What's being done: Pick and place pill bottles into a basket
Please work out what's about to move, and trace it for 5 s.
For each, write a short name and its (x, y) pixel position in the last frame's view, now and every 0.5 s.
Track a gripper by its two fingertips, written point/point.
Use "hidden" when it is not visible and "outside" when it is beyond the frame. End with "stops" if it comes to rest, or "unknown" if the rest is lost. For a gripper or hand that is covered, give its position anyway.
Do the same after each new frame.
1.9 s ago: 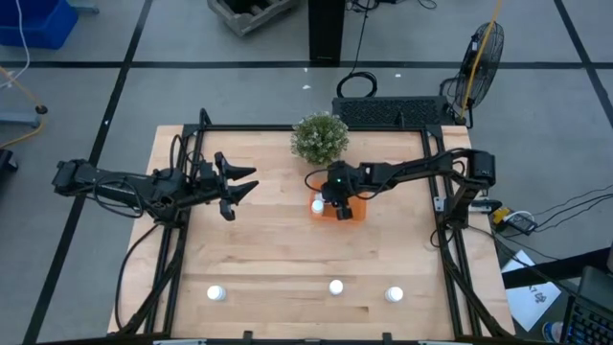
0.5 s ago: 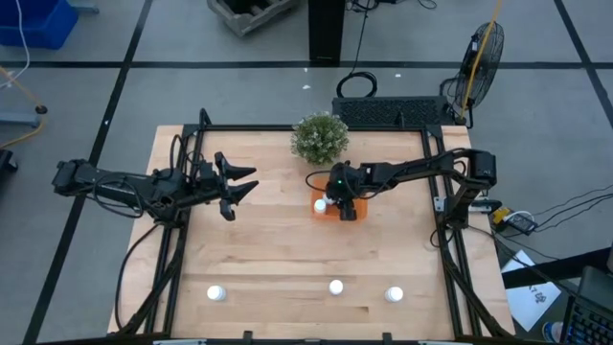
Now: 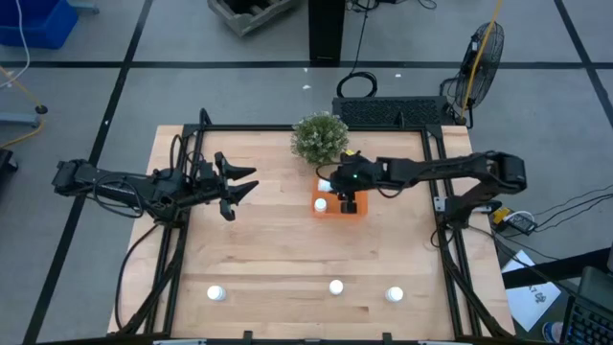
white pill bottle: (328, 186) (310, 196) (298, 200) (294, 202) (294, 200) (293, 198) (295, 198) (303, 196) (332, 192) (353, 190) (351, 193)
robot's left gripper: (257, 169)/(259, 181) (257, 169)/(259, 181) (270, 180)/(272, 191) (289, 194)/(291, 205) (290, 195)/(292, 207) (290, 195)/(292, 206) (290, 197)/(292, 207) (299, 189)/(302, 197) (337, 180)/(340, 189) (353, 182)/(356, 191) (349, 187)/(352, 196)
robot's right gripper: (329, 191)/(329, 182) (310, 202)/(310, 191) (296, 206)/(295, 195) (292, 208)/(292, 198) (292, 202)/(292, 192) (292, 202)/(292, 192) (292, 204)/(292, 187) (310, 204)/(310, 191) (356, 198)/(357, 185) (363, 198)/(363, 186) (363, 198)/(363, 186)

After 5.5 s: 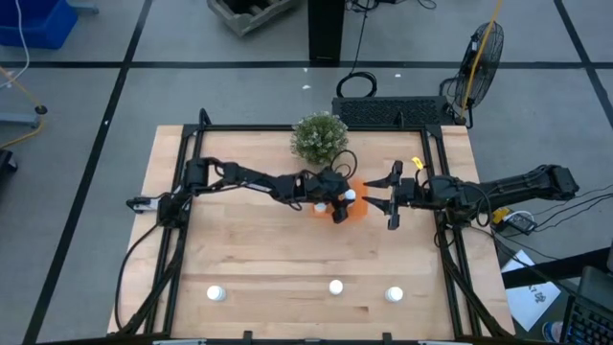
white pill bottle: (336, 287) (336, 287) (336, 287) (336, 287) (336, 287) (336, 287) (336, 287) (334, 286) (333, 275) (338, 261) (342, 254)
robot's left gripper: (350, 188)/(354, 199) (353, 179)/(359, 197) (343, 209)/(349, 231) (346, 223)/(353, 248) (338, 237)/(343, 265) (337, 237)/(342, 265) (337, 237)/(342, 265) (332, 234)/(338, 260) (331, 233)/(337, 257) (336, 230)/(343, 253) (342, 235)/(348, 258)
robot's right gripper: (363, 196)/(364, 184) (363, 208)/(363, 196) (373, 256)/(368, 245) (362, 286)/(356, 273) (349, 294)/(340, 274) (341, 294)/(335, 273) (337, 299)/(330, 279) (333, 293)/(329, 283) (329, 284)/(326, 274) (334, 263)/(333, 252) (336, 262)/(335, 251)

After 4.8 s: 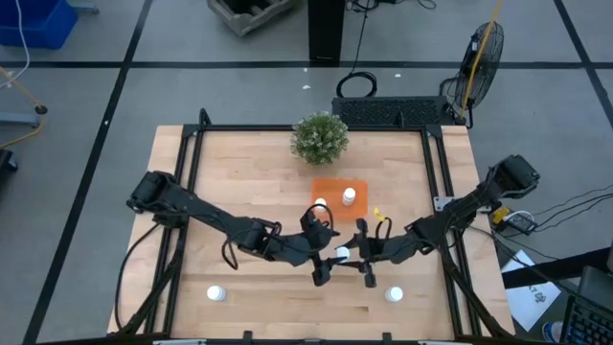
white pill bottle: (342, 254) (342, 254) (342, 254) (342, 253) (342, 251) (343, 216) (340, 185) (336, 182) (332, 185) (332, 189) (332, 191)
robot's left gripper: (340, 233)/(347, 256) (346, 238)/(351, 261) (345, 241)/(348, 265) (346, 243)/(348, 259) (349, 241)/(350, 254) (347, 205)/(351, 216) (343, 171)/(348, 180) (335, 174)/(339, 182) (335, 178)/(339, 186) (336, 179)/(340, 188) (339, 179)/(344, 192)
robot's right gripper: (336, 262)/(335, 251) (336, 263)/(334, 253) (335, 263)/(334, 252) (335, 265)/(334, 254) (336, 264)/(334, 247) (348, 263)/(348, 248) (362, 256)/(362, 243) (368, 251)/(368, 239) stops

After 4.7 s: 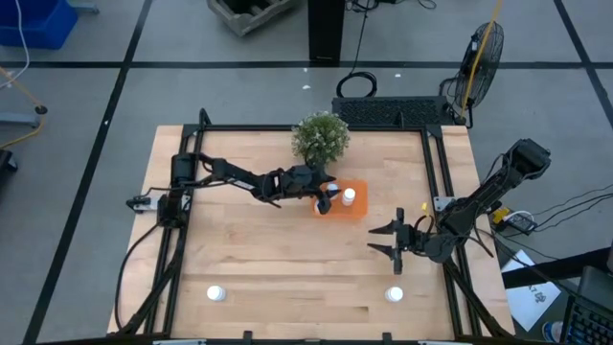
white pill bottle: (394, 294) (394, 294) (394, 294) (394, 294) (394, 294) (393, 293) (391, 291) (385, 286) (371, 269) (361, 250) (360, 244)
robot's left gripper: (336, 179)/(341, 190) (343, 181)/(347, 195) (348, 199)/(350, 215) (349, 203)/(349, 219) (349, 203)/(350, 219) (349, 203)/(350, 218) (349, 203)/(350, 218) (349, 203)/(350, 217) (347, 214)/(348, 228) (347, 222)/(349, 237) (356, 225)/(362, 244)
robot's right gripper: (368, 244)/(369, 233) (372, 254)/(371, 242) (402, 282)/(397, 270) (416, 295)/(412, 287) (407, 300)/(403, 288) (395, 299)/(390, 279) (385, 300)/(381, 283) (383, 296)/(380, 286) (359, 276)/(357, 266) (350, 261)/(347, 251) (345, 257)/(343, 246)

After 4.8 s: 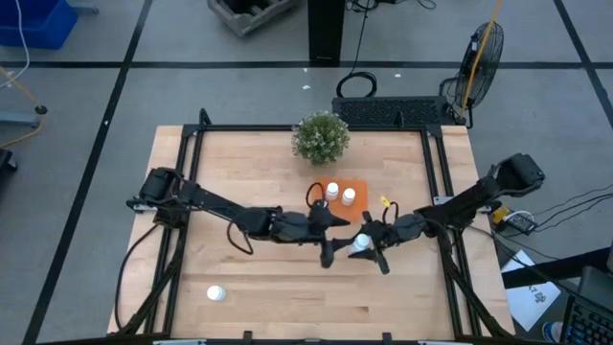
white pill bottle: (360, 243) (359, 244) (357, 244) (356, 244) (357, 244) (358, 240) (355, 235) (352, 212) (354, 199) (357, 204) (357, 205)
robot's left gripper: (351, 222)/(355, 239) (357, 227)/(363, 248) (354, 229)/(361, 249) (355, 227)/(362, 246) (358, 229)/(364, 243) (359, 231)/(363, 241) (357, 230)/(360, 239) (352, 201)/(357, 210) (356, 190)/(361, 199) (360, 196)/(364, 205) (358, 197)/(363, 208)
robot's right gripper: (348, 256)/(345, 246) (343, 256)/(341, 245) (343, 260)/(339, 250) (344, 261)/(340, 251) (344, 259)/(342, 249) (344, 256)/(341, 246) (349, 256)/(347, 244) (356, 251)/(355, 240) (364, 240)/(366, 231) stops

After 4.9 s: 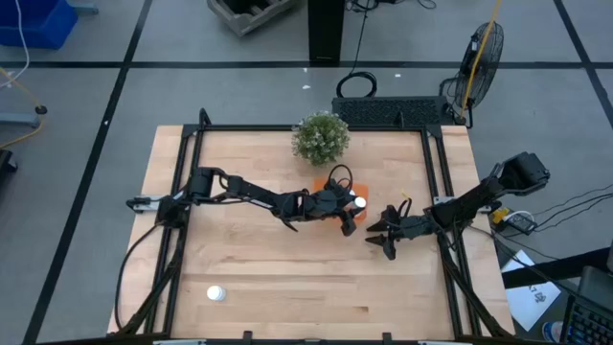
robot's left gripper: (359, 197)/(363, 207) (359, 199)/(363, 207) (360, 203)/(363, 209) (361, 211)/(361, 212) (311, 214)/(311, 214) (270, 203)/(270, 206) stops
robot's right gripper: (365, 239)/(366, 231) (364, 239)/(365, 231) (363, 239)/(364, 231) (360, 238)/(360, 230) (353, 234)/(353, 227) (357, 215)/(360, 205) (353, 199)/(362, 190) (359, 208)/(365, 200) (355, 207)/(362, 198) (354, 207)/(361, 198) (357, 212)/(362, 201)

